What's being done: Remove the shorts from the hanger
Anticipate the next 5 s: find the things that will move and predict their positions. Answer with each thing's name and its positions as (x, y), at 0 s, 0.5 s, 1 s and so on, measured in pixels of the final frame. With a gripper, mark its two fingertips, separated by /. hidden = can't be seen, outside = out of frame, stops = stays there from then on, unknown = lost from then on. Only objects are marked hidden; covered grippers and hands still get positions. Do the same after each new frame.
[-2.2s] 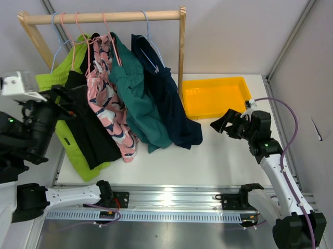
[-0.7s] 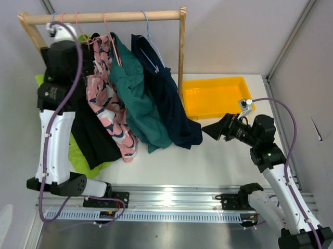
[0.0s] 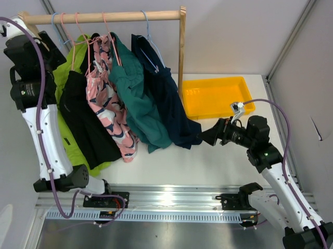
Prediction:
lime green shorts: (72, 112) (73, 112) (81, 113) (84, 107) (84, 108) (85, 116) (87, 122) (96, 138) (108, 157) (136, 148) (211, 110)
light blue hanger: (63, 44) (62, 45) (56, 46) (56, 40) (47, 46) (48, 54) (48, 58) (52, 67) (58, 82) (61, 100) (68, 104)
black shorts: (89, 113) (91, 111) (97, 104) (99, 103) (99, 102) (97, 101) (97, 101) (98, 100) (99, 100) (101, 99) (103, 100)
pink patterned shorts: (111, 103) (111, 103) (114, 103) (116, 103) (115, 103) (113, 103) (113, 103) (114, 102) (116, 101) (116, 97) (116, 93)
robot's left gripper: (35, 61)/(55, 51) (52, 60)/(63, 55) (62, 57)/(62, 57) (67, 50)/(67, 50) (47, 59)/(47, 59) (57, 61)/(57, 61) (58, 66)/(58, 66) (65, 78)/(65, 78) (64, 75)/(64, 75) (62, 92)/(62, 92) (69, 99)/(69, 99)
robot's right gripper: (198, 135)/(208, 132) (198, 136)/(208, 134) (197, 136)/(207, 133) (198, 133)/(208, 130) (149, 132)/(160, 117) (92, 160)/(107, 138) (81, 143)/(84, 140) (103, 168)/(103, 168) (109, 177)/(109, 177) (153, 139)/(153, 138) (247, 29)/(247, 29)

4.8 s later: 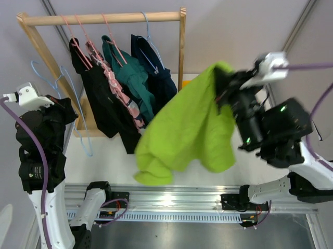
lime green shorts: (188, 127) (260, 73) (210, 78) (205, 93) (206, 95) stops
light blue hanger: (68, 104) (69, 105) (64, 103) (45, 80) (55, 65) (73, 74) (87, 81) (83, 74) (72, 58) (70, 59) (62, 80)
black shorts: (105, 99) (98, 104) (97, 105) (97, 105) (97, 105) (97, 105) (103, 102) (105, 101) (100, 95) (96, 93) (97, 94)
pink hanger: (80, 50) (78, 51) (78, 51) (78, 51) (78, 51) (78, 51) (85, 49) (86, 49) (86, 46) (78, 48) (78, 48)
pink patterned shorts: (118, 89) (113, 103) (113, 103) (113, 103) (113, 103) (113, 103) (117, 103) (120, 103) (118, 102) (114, 101) (113, 101)
robot's left gripper: (68, 98)/(68, 98) (70, 100)/(70, 100) (65, 99)/(65, 99) (42, 75)/(42, 75) (62, 55)/(62, 55) (84, 66)/(84, 66) (97, 72)/(97, 72) (88, 65)/(88, 65) (69, 49)/(69, 49) (70, 54)/(70, 54) (63, 72)/(63, 72)
robot's right gripper: (216, 68)/(216, 68) outside (229, 40)/(230, 40) (222, 71)/(237, 78) (214, 93)/(227, 99) (211, 99)/(225, 104) (214, 102)/(229, 106) (216, 104)/(231, 108) (215, 107)/(230, 110) (212, 109)/(227, 112) (209, 113)/(225, 115)

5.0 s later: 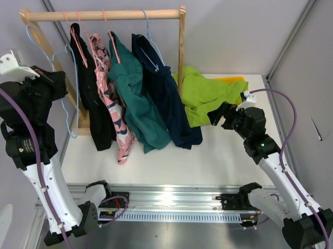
light blue hanger: (61, 81) (63, 67) (63, 56) (59, 55) (59, 52) (62, 54) (65, 54) (64, 54) stops
black shorts: (97, 94) (97, 94) (97, 94) (97, 94) (97, 94) (97, 94) (97, 94) (97, 94) (97, 94) (92, 94) (87, 98)
pink hanger: (78, 48) (78, 48) (78, 48) (78, 48) (78, 48) (78, 48) (78, 48) (78, 48) (76, 46) (67, 41) (64, 52)
robot's left gripper: (63, 71)/(63, 71) (60, 61)/(60, 61) (64, 48)/(64, 48) (58, 59)/(63, 57) (47, 71)/(67, 62) (61, 69)/(77, 62) (70, 66)/(84, 59) (70, 58)/(83, 52) (83, 54)/(83, 54) (77, 52)/(77, 52) (72, 59)/(72, 59)
robot's right gripper: (209, 113)/(225, 115) (211, 115)/(227, 117) (208, 118)/(224, 120) (208, 118)/(224, 119) (209, 122)/(226, 122) (210, 124)/(227, 125) (211, 124)/(227, 125) (210, 123)/(227, 125) (211, 125)/(228, 126) (183, 123)/(198, 113) (104, 133)/(120, 112)

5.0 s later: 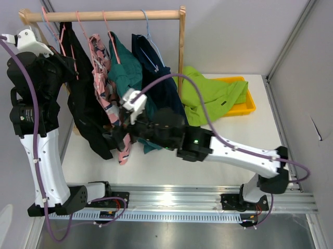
black shorts: (87, 98) (88, 98) (93, 106) (100, 120) (96, 117) (117, 156) (150, 199) (178, 190) (248, 117) (255, 104) (229, 109)
pink hanger: (63, 52) (66, 53) (72, 65) (72, 69) (71, 86) (70, 63) (76, 47) (76, 54) stops
robot's left gripper: (72, 59)/(72, 59) (76, 60)/(76, 60) (78, 64)/(78, 64) (75, 66)/(75, 66) (75, 81)/(75, 81) (73, 61)/(73, 61) (78, 45)/(78, 45) (76, 56)/(78, 55) (71, 79)/(90, 69) (74, 84)/(93, 76) (79, 89)/(98, 82)
robot's right gripper: (104, 133)/(120, 113) (84, 138)/(100, 119) (104, 155)/(104, 155) (110, 176)/(110, 176) (94, 98)/(94, 98) (140, 191)/(140, 191) (172, 208)/(172, 208) (195, 171)/(195, 171) (277, 63)/(277, 63) (286, 45)/(286, 45) (244, 63)/(244, 63)

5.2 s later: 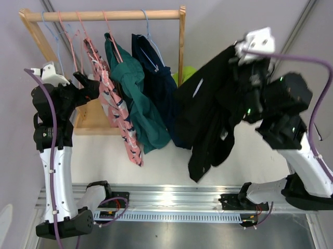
black shorts: (212, 109) (227, 67) (223, 81) (224, 85) stops
pink patterned shorts: (113, 102) (113, 102) (113, 102) (113, 102) (113, 102) (113, 101) (110, 98) (107, 96) (106, 97) (108, 107) (109, 114)
pink hanger: (93, 49) (93, 49) (93, 49) (93, 49) (93, 49) (93, 48) (93, 43) (88, 43) (87, 48) (86, 59) (86, 73)
robot's left gripper: (79, 89)/(98, 82) (79, 89)/(97, 83) (77, 88)/(96, 81) (68, 67)/(88, 59) (89, 59)/(105, 52) (97, 50)/(98, 49) (94, 44)/(94, 44) (91, 48)/(91, 48) (90, 54)/(90, 54) (92, 60)/(92, 60) (90, 60)/(90, 60)
robot's right gripper: (244, 42)/(244, 42) (247, 10)/(247, 10) (214, 84)/(231, 85) (223, 92)/(242, 94) (222, 110)/(241, 111) (223, 114)/(242, 115) (197, 115)/(216, 108) (115, 119)/(135, 102) (90, 124)/(109, 107) (108, 141)/(108, 141) (110, 168)/(110, 168)

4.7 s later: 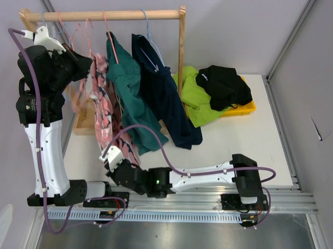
pink patterned shorts: (109, 116) (109, 111) (117, 128) (126, 153) (157, 169) (205, 97) (221, 78) (225, 77) (225, 86) stops
pink hanger: (86, 68) (86, 77) (83, 70) (87, 53) (89, 53) (98, 53) (101, 54) (99, 55) (97, 55) (100, 54) (101, 54)
robot's left gripper: (90, 59)/(90, 59) (89, 68)/(89, 68) (82, 80)/(82, 80) (85, 45)/(85, 45) (90, 44)/(90, 44) (92, 55)/(93, 54) (92, 62)/(97, 59) (85, 67)/(102, 60) (83, 71)/(101, 64) (89, 73)/(106, 67) (105, 52)/(122, 46)
robot's right gripper: (108, 167)/(108, 167) (105, 148)/(105, 148) (121, 132)/(121, 132) (149, 177)/(149, 177) (179, 140)/(179, 140) (224, 31)/(224, 31) (250, 7)/(250, 7) outside (217, 77)/(217, 77) (218, 70)/(235, 75) (238, 80)/(259, 85)

